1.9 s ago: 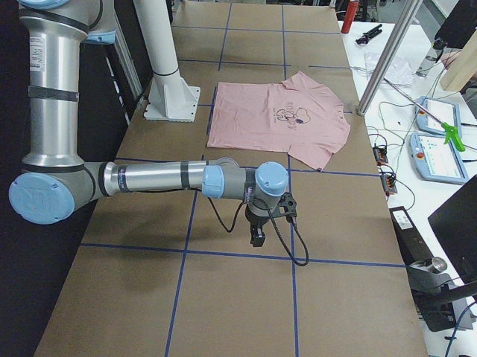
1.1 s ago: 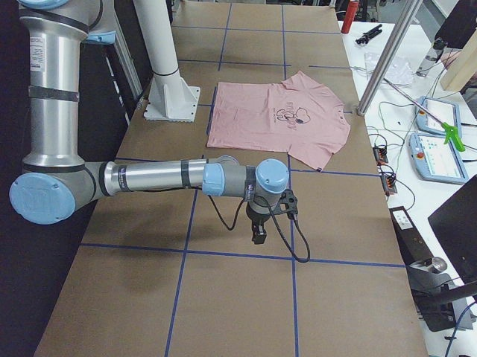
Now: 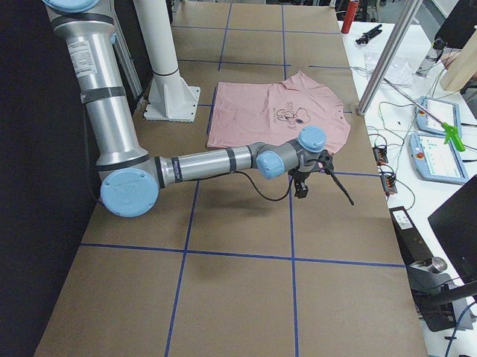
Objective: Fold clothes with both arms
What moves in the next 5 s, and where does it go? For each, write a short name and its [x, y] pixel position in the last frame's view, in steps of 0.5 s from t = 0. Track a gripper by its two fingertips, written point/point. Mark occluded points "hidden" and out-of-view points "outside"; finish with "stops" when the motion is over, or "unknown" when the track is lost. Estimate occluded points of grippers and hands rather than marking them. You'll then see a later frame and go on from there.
robot's right gripper: [294, 172]/[299, 192] [312, 154]/[315, 172] [315, 160]/[318, 174] [317, 162]/[319, 173] [318, 163]/[320, 173] [319, 165]/[321, 172] [319, 167]/[320, 172] [322, 164]/[322, 164] [317, 140]/[317, 140] [312, 133]/[312, 133] [316, 133]/[317, 133]

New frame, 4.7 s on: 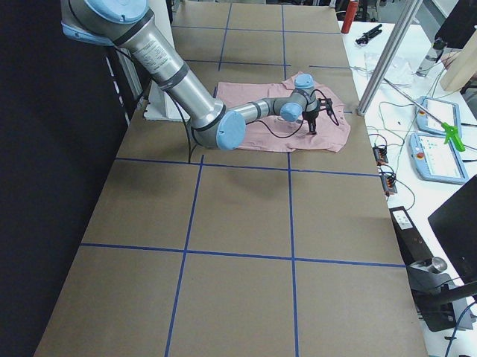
robot's left gripper: outside outside [281, 4]/[280, 8] [289, 39]/[289, 45] [296, 62]/[296, 68] [297, 70]/[298, 75] [298, 72]/[298, 77] [299, 75]/[299, 75] [297, 76]/[297, 77] [302, 88]/[302, 88] [305, 91]/[305, 92]
robot's right gripper: [314, 134]/[314, 134] [318, 133]/[318, 134] [318, 128]/[318, 135] [306, 129]/[307, 145] [296, 136]/[296, 152] stops

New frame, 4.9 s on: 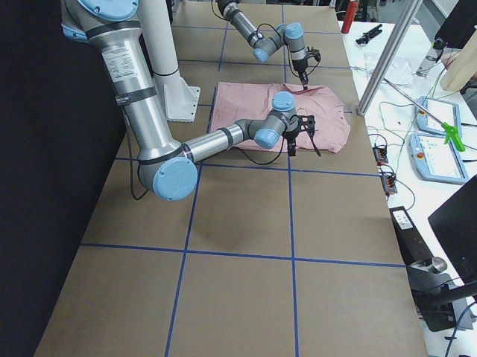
robot's left gripper: [305, 91]/[305, 91] [302, 89]/[303, 92] [290, 79]/[292, 83] [284, 75]/[286, 78] [282, 74]/[285, 77] [283, 74]/[286, 76] [282, 74]/[286, 77] [281, 74]/[285, 76] [258, 75]/[262, 78] [229, 77]/[234, 82] [222, 78]/[227, 83]
robot's right gripper: [294, 138]/[294, 155] [294, 135]/[293, 152] [264, 130]/[259, 146] [230, 129]/[221, 143] [222, 132]/[213, 143] [218, 136]/[210, 146] [216, 139]/[208, 147] [212, 143]/[212, 143] [210, 139]/[209, 139] stops

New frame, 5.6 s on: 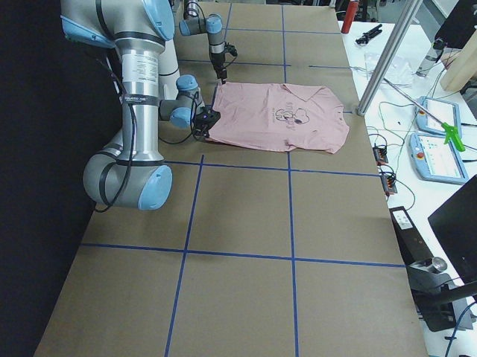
pink T-shirt: [277, 117] [277, 117] [277, 117] [277, 117] [271, 115] [266, 112] [275, 114] [284, 115] [291, 115] stops
robot's left gripper: [219, 80]/[224, 85] [219, 81]/[223, 85] [218, 82]/[221, 86] [219, 84]/[219, 84] [213, 75]/[213, 75] [206, 64]/[206, 64] [228, 59]/[228, 59] [259, 60]/[259, 60] [286, 65]/[286, 65] [298, 75]/[298, 75] [302, 76]/[302, 76]
robot's right gripper: [208, 137]/[208, 137] [208, 137]/[208, 137] [208, 137]/[208, 137] [208, 137]/[208, 137] [205, 137]/[205, 137] [203, 129]/[203, 129] [229, 124]/[229, 124] [267, 129]/[267, 129] [302, 133]/[302, 134] [316, 136]/[316, 137] [322, 139]/[322, 139]

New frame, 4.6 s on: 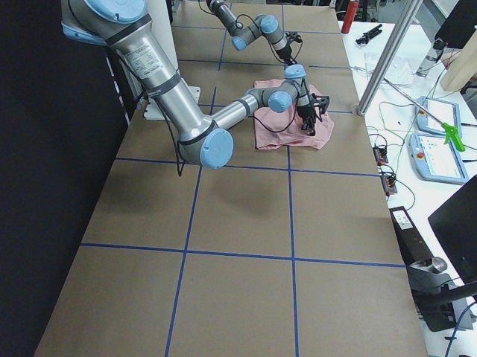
robot's left gripper: [300, 76]/[300, 76] [303, 76]/[303, 76] [308, 73]/[308, 73] [310, 77]/[310, 77] [309, 77]/[311, 78] [303, 74]/[304, 75] [300, 73]/[301, 74] stops
robot's right gripper: [318, 137]/[318, 138] [323, 140]/[322, 140] [324, 142]/[324, 142] [323, 142]/[323, 143] [324, 141]/[322, 145] [314, 129]/[309, 143] [278, 134]/[271, 147] [269, 139]/[262, 148] [269, 142]/[263, 151] [267, 146]/[266, 147] [258, 141]/[258, 141]

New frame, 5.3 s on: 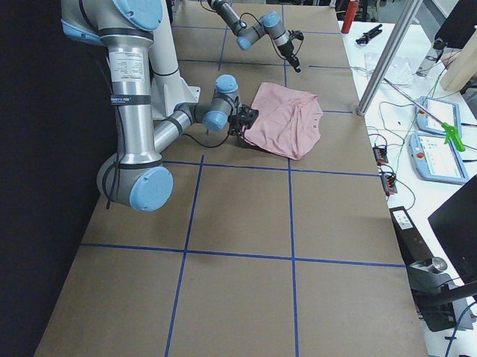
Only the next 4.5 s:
pink T-shirt: [285, 120] [259, 125] [233, 129] [221, 131] [221, 131] [221, 131] [221, 131] [232, 126] [245, 119] [258, 112]
robot's left gripper: [297, 72]/[298, 73] [287, 75]/[289, 76] [266, 80]/[269, 81] [237, 88]/[241, 91] [233, 91]/[236, 94] [235, 91]/[237, 94] [237, 93]/[237, 93] [241, 90]/[242, 90] [252, 85]/[252, 85] [291, 81]/[291, 81]
robot's right gripper: [233, 132]/[233, 132] [182, 118]/[182, 118] [169, 116]/[166, 122] [208, 115]/[199, 129] [230, 115]/[220, 129] [234, 113]/[224, 127] [234, 114]/[225, 128] [235, 115]/[225, 129] [236, 114]/[226, 128] [240, 114]/[230, 128]

